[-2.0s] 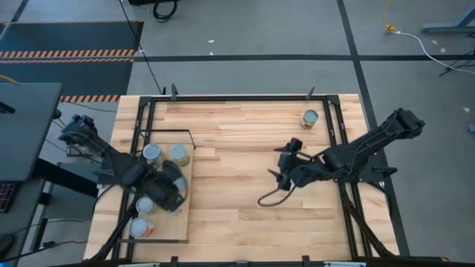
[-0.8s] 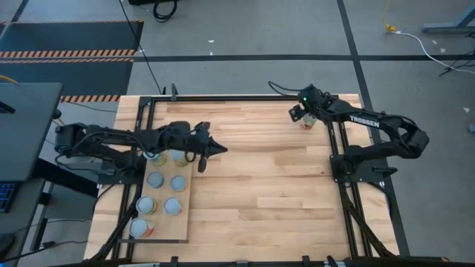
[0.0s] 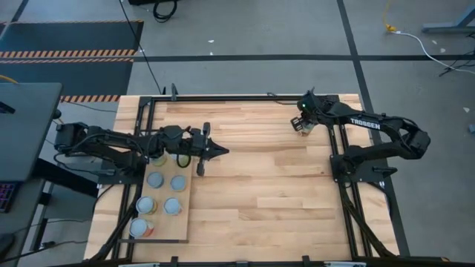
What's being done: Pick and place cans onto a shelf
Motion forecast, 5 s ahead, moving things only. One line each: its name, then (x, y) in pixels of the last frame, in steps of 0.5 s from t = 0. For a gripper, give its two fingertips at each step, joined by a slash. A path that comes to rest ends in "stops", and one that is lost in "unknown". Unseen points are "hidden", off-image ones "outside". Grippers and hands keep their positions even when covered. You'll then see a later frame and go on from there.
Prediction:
tin can with green and orange label: (306, 125) (302, 132) (297, 136) (266, 160) (260, 165) (255, 167) (249, 168) (248, 168) (247, 168) (245, 171) (242, 173)
robot's left gripper: (229, 151)/(229, 152) (229, 150)/(229, 151) (229, 149)/(229, 149) (231, 148)/(230, 156) (236, 151)/(236, 168) (250, 152)/(252, 169) (251, 159)/(253, 176) (253, 160)/(254, 174) (248, 159)/(250, 176) (238, 163)/(241, 179) (246, 165)/(248, 181)
robot's right gripper: (304, 116)/(304, 116) (310, 120)/(310, 120) (303, 129)/(303, 129) (273, 153)/(273, 153) (275, 157)/(275, 156) (261, 168)/(261, 168) (258, 168)/(258, 167) (256, 168)/(255, 168) (255, 167)/(255, 167) (254, 168)/(254, 167) (248, 170)/(248, 169)

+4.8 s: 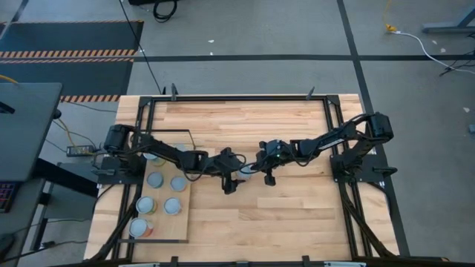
tin can with green and orange label: (244, 173) (240, 174) (233, 171) (197, 203) (170, 210) hidden hidden (169, 223) stops
robot's left gripper: (242, 164)/(245, 181) (245, 167)/(247, 182) (240, 167)/(240, 181) (208, 197)/(203, 212) (187, 211)/(174, 220) (175, 219)/(160, 225) (171, 233)/(155, 235) (179, 233)/(163, 235) stops
robot's right gripper: (251, 169)/(251, 168) (250, 169)/(250, 169) (256, 169)/(256, 169) (253, 184)/(253, 184) (241, 187)/(241, 187) (242, 185)/(242, 185) (242, 181)/(242, 181) stops

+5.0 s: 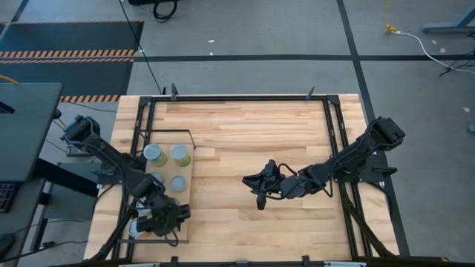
robot's left gripper: (179, 231)/(162, 237) (179, 235)/(162, 240) (188, 221)/(176, 227) (205, 198)/(205, 198) (200, 158)/(200, 159) (183, 140)/(183, 141) (182, 143)/(182, 144) (174, 139)/(174, 140) (180, 149)/(180, 150) (185, 147)/(185, 148) (185, 146)/(185, 147)
robot's right gripper: (242, 180)/(243, 178) (242, 179)/(243, 176) (240, 175)/(241, 172) (238, 167)/(239, 164) (236, 163)/(236, 159) (268, 140)/(269, 136) (281, 137)/(282, 134) (299, 145)/(299, 142) (298, 156)/(297, 153) stops

